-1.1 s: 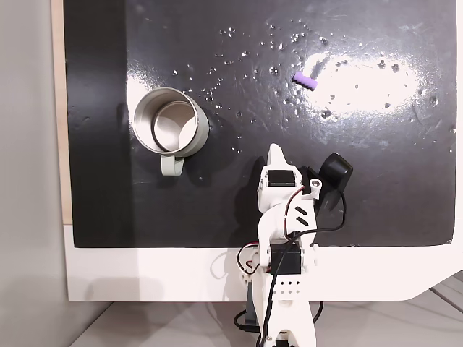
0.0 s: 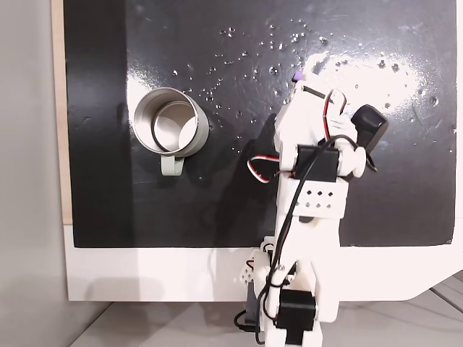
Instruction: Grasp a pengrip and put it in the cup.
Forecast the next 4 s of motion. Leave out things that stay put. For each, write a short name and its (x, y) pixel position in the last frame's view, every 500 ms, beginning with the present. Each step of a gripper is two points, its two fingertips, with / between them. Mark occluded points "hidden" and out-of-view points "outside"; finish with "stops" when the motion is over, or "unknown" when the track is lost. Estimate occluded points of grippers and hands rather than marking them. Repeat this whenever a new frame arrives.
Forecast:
gripper: (295, 101)/(305, 84) (304, 89)/(316, 73) (301, 88)/(311, 74) (301, 87)/(310, 74) (301, 91)/(303, 87) (305, 78)/(306, 77) (217, 90)/(217, 90) (146, 117)/(146, 116) (143, 126)/(141, 123)

